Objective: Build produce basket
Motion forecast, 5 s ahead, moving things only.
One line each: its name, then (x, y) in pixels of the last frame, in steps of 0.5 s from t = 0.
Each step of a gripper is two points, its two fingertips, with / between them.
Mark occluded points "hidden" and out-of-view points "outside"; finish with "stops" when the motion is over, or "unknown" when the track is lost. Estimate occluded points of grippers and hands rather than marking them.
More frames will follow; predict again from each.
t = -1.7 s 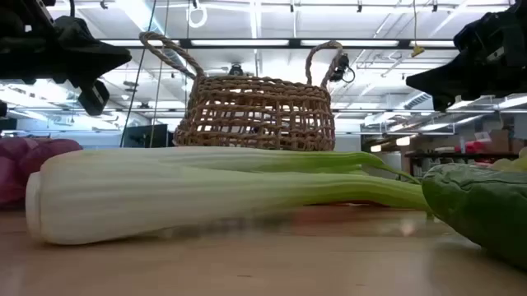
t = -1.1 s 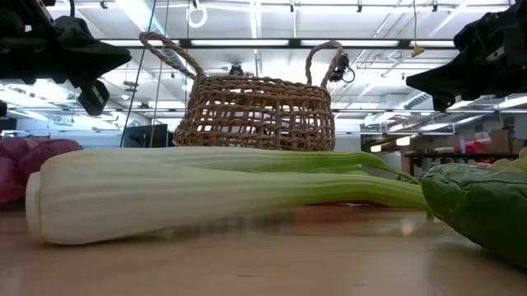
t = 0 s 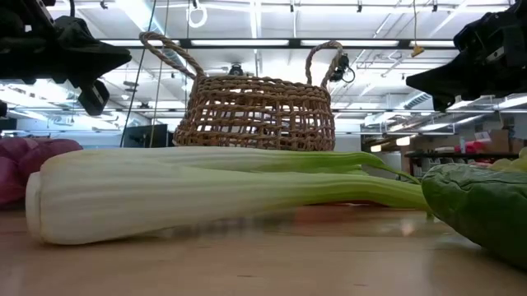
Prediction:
robot's left gripper: (131, 60)/(130, 56) (131, 60)/(130, 56) (131, 60)/(130, 56) (131, 60)/(130, 56) (131, 60)/(130, 56) (131, 60)/(130, 57) outside outside outside outside outside
robot's right gripper: (406, 83)/(405, 83) (406, 83)/(405, 83) (406, 83)/(405, 83) (406, 83)/(405, 83) (406, 83)/(405, 83) (406, 83)/(405, 83) (406, 83)/(405, 83) (399, 87)/(399, 87) (403, 44)/(403, 44) (389, 6)/(389, 7) (334, 21)/(334, 21)

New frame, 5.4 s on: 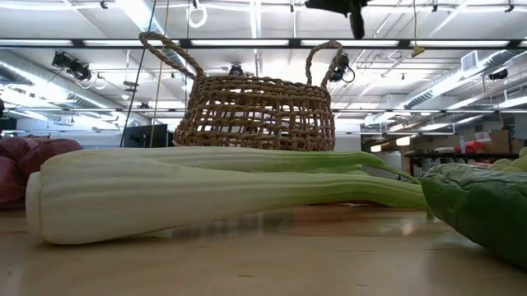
dark green cucumber: hidden hidden hidden hidden hidden hidden hidden (414, 160) (334, 56) (269, 43) hidden
robot's left gripper: outside outside outside (161, 5)/outside outside outside (169, 0)/outside (170, 7)/outside (177, 0)/outside outside outside
robot's right gripper: (305, 4)/(305, 5) outside outside outside/(343, 30) (397, 75)/(387, 93) (421, 153)/(404, 159) (419, 188)/(405, 188) (429, 184)/(425, 184) (338, 35)/(339, 41) (267, 44)/(275, 55) (299, 2)/(313, 35)

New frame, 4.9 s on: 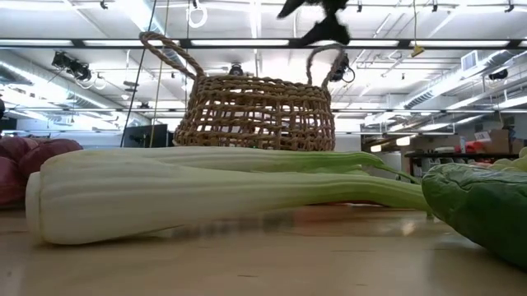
orange-red tomato: hidden hidden hidden hidden hidden (326, 129) (308, 8) (272, 41) hidden hidden hidden
robot's left gripper: outside outside (187, 3)/outside (168, 19)/outside (169, 15)/outside (175, 10)/outside (186, 1)/outside outside outside stops
robot's right gripper: (281, 15)/(296, 44) (357, 11)/(370, 39) (336, 97)/(357, 122) (313, 160)/(334, 172) (320, 178)/(338, 183) (322, 128)/(336, 147) (300, 1)/(311, 31) (262, 44)/(282, 62) (267, 41)/(288, 65) (353, 34)/(361, 66) (354, 117)/(357, 132)

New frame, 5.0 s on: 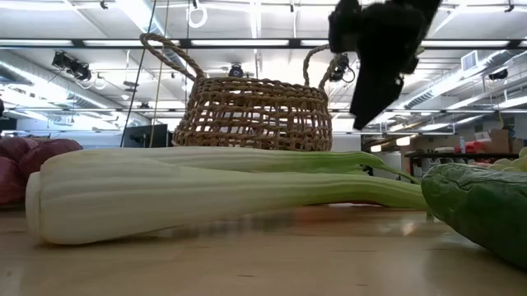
celery bunch: (206, 190) (206, 192) (203, 195) (198, 185) (194, 174) (206, 187) stops
orange carrot: (350, 194) (350, 194) (342, 197) (346, 164) (350, 132) (301, 24) (270, 51) hidden hidden hidden hidden
robot's right gripper: (354, 117)/(357, 132) (365, 170)/(364, 177) (349, 198)/(355, 202) (357, 200)/(359, 202) (370, 134)/(370, 137) (317, 36)/(320, 40) (280, 43)/(288, 52) (284, 7)/(293, 38) (310, 53)/(319, 80) (301, 141)/(309, 149) (287, 188)/(299, 180)

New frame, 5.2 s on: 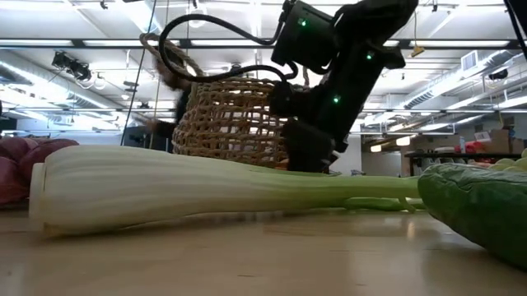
celery bunch: (206, 189) (206, 189) (206, 189) (206, 189) (206, 189) (206, 189) (206, 189) (206, 189) (199, 189) (197, 188) (219, 112)
slender dark eggplant: hidden hidden hidden (284, 56) (261, 106) (245, 159) (245, 159) (245, 159) hidden hidden hidden
robot's left gripper: outside outside outside outside outside (239, 21)/outside (252, 96)/(275, 54) (230, 179)/(263, 158) (245, 206)/(284, 179) (247, 214)/(274, 200) (286, 111)/(292, 103)
robot's right gripper: (285, 196)/(299, 188) (291, 192)/(298, 193) (292, 69)/(294, 73) (301, 56)/(303, 59) (292, 56)/(301, 70) (351, 38)/(364, 64) (403, 10)/(410, 44) outside/(426, 36) (436, 13)/(432, 46) (434, 18)/(431, 48) (443, 29)/(439, 54)

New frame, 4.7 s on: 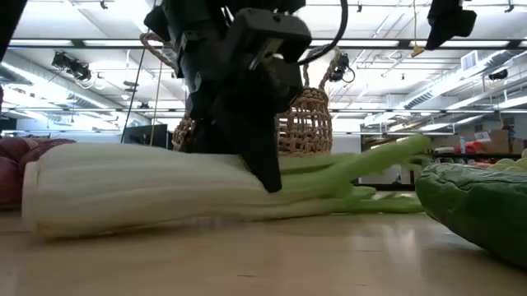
celery bunch: (203, 187) (227, 75) (242, 16) (237, 95) (236, 125) (236, 133) stops
red chili pepper: hidden hidden hidden hidden hidden hidden hidden hidden (423, 187) (399, 163) (367, 99)
robot's left gripper: (256, 202)/(271, 191) (295, 48)/(302, 34) outside (239, 80)/(250, 72) (242, 74)/(259, 60) (248, 6)/outside outside outside outside outside outside
robot's right gripper: (432, 20)/(429, 49) (444, 28)/(441, 52) (438, 30)/(438, 52) (424, 37)/(432, 56) (419, 41)/(431, 59) (428, 84)/(448, 86) (435, 157)/(460, 158) (426, 182)/(451, 185) (406, 190)/(428, 195) (392, 170)/(399, 174) (354, 93)/(358, 98)

